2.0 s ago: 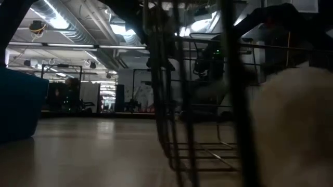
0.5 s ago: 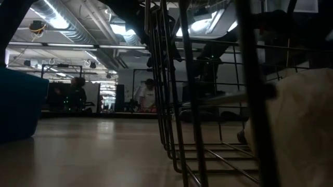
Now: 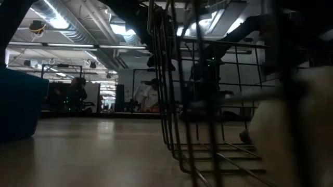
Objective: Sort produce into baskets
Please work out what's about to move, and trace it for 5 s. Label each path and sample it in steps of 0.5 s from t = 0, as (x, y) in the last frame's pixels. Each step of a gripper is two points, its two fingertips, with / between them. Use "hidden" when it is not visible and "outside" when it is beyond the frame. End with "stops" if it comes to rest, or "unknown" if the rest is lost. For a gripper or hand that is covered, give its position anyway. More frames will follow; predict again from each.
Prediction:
wire basket: (246, 96) (251, 96) (253, 95) (253, 95) (253, 95) (253, 95) (254, 95) (257, 94) (261, 94) stops
white garlic bulb: (304, 131) (313, 130) (321, 132) (323, 132) (323, 133) (324, 133) (325, 134) (327, 135) hidden hidden hidden
green cucumber: hidden hidden (307, 121) (309, 121) (310, 121) (310, 121) (311, 121) (313, 121) (320, 123) (325, 124) (325, 124)
dark purple eggplant: (271, 132) (281, 132) (284, 132) (284, 132) (283, 132) (283, 132) (285, 132) (289, 133) (297, 133) (302, 133) (302, 133)
robot's right gripper: (204, 110)/(215, 111) (209, 111)/(219, 112) (212, 114)/(223, 113) (216, 114)/(219, 114) (216, 114)/(218, 114) (214, 114)/(221, 114) (215, 114)/(222, 114) (216, 114)/(223, 114) (223, 116)/(230, 115) stops

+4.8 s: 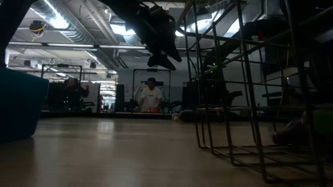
small green pepper: (214, 110) (214, 110) (210, 103) (201, 81) (194, 39) hidden hidden (245, 17) (239, 93) (235, 138) (235, 138)
robot's left gripper: (176, 69)/(180, 61) (175, 69)/(180, 61) (172, 67)/(177, 59) (163, 55)/(165, 47) (149, 45)/(152, 37) (151, 42)/(153, 33) (159, 30)/(160, 17) (160, 27)/(160, 14) (160, 27)/(160, 15) (157, 28)/(158, 17) (149, 29)/(151, 18)
robot's right gripper: (225, 116)/(228, 115) (223, 115)/(226, 114) (205, 104)/(207, 105) (193, 79)/(195, 80) (186, 34)/(187, 37) outside outside outside outside (230, 26)/(218, 36) (201, 65)/(200, 68)

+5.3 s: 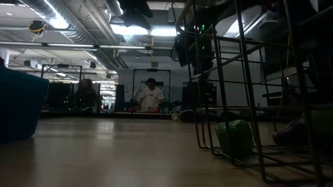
wire basket: (263, 94) (264, 94) (265, 94) (265, 94) (265, 94) (265, 94) (265, 94) (265, 94) (265, 94) (260, 94) (241, 94)
small green pepper: (235, 138) (234, 139) (233, 139) (233, 139) (233, 139) (233, 139) (233, 139) (233, 139) (233, 139) (228, 139) (225, 138)
robot's left gripper: (150, 28)/(151, 18) (150, 29)/(151, 18) (150, 29)/(151, 18) (150, 29)/(151, 18) (150, 29)/(151, 18) (148, 29)/(149, 19) (150, 26)/(150, 15) (172, 7)/outside (204, 20)/outside (197, 52)/(207, 25) (195, 45)/(197, 38)
robot's right gripper: (202, 83)/(201, 86) (207, 95)/(206, 97) (212, 93)/(209, 95) (208, 94)/(204, 94) (218, 85)/(214, 87) (212, 78)/(209, 81) (229, 64)/(227, 71) (229, 46)/(225, 53) (225, 49)/(221, 55) (223, 49)/(219, 54) (222, 50)/(218, 54)

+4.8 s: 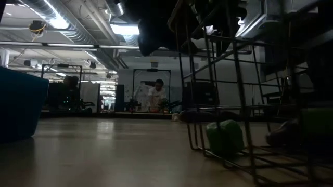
wire basket: (256, 94) (220, 94) (193, 91) (181, 87) (171, 85) (161, 83) stops
white garlic bulb: hidden hidden (123, 131) (95, 128) (66, 126) (37, 124) stops
large green bell pepper: hidden hidden (214, 114) (174, 113) (140, 113) (106, 112) stops
purple onion: hidden hidden (304, 122) (271, 120) (235, 119) (199, 117) stops
green cucumber: (320, 123) hidden hidden hidden hidden (206, 119) stops
long dark eggplant: (200, 116) hidden hidden hidden hidden hidden hidden hidden hidden hidden (207, 42)
robot's left gripper: (193, 51)/(197, 35) (170, 49)/(170, 48) (135, 70)/(135, 68) (127, 72)/(126, 71) (100, 72)/(98, 71) (93, 72)/(92, 72) (94, 72)/(93, 71) (95, 72)/(94, 71) (108, 74)/(104, 70) stops
robot's right gripper: (223, 49)/(219, 54) (221, 55)/(216, 58) (216, 78)/(214, 80) (225, 102)/(221, 104) (223, 103)/(218, 104) (222, 111)/(216, 113) (218, 120)/(213, 120) (219, 108)/(218, 108) (212, 78)/(211, 79) (225, 61)/(223, 63) (236, 48)/(233, 50)

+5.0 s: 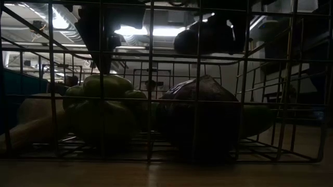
green cucumber: (207, 119) (207, 119) (198, 114) (198, 116) stops
long dark eggplant: (207, 42) (185, 22) (153, 86) (154, 89) (155, 93) (155, 95) stops
robot's left gripper: (106, 73)/(102, 70) (106, 73)/(103, 70) (106, 73)/(102, 70) (106, 73)/(103, 70) (106, 73)/(103, 70) (106, 73)/(103, 70) (113, 72)/(110, 68) stops
robot's right gripper: (236, 48)/(233, 50) (224, 39)/(220, 40) (217, 34)/(200, 39) (217, 51)/(204, 57) (198, 73)/(194, 76) (204, 97)/(202, 97) (198, 107)/(196, 106) (193, 113)/(192, 112) (191, 119)/(190, 117) (193, 115)/(192, 114) (203, 89)/(202, 90)

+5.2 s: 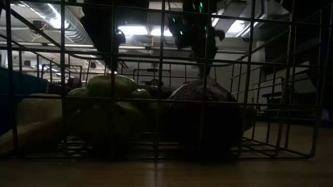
small red vegetable: (204, 78) (200, 49) (185, 19) (180, 60) (165, 94) stops
robot's left gripper: (114, 70)/(110, 66) (113, 34)/(107, 28) (100, 30)/(92, 22) (92, 7)/outside (81, 9)/(75, 1) (84, 31)/(81, 26) (81, 40)/(79, 35) (85, 49)/(84, 44) stops
robot's right gripper: (206, 75)/(204, 76) (206, 49)/(203, 52) (188, 13)/(182, 17) (189, 2)/(174, 14) outside/(168, 10) (176, 37)/(172, 41) (188, 60)/(187, 63) (180, 80)/(179, 83) (183, 91)/(180, 92) (182, 105)/(180, 104) (178, 112)/(175, 110)

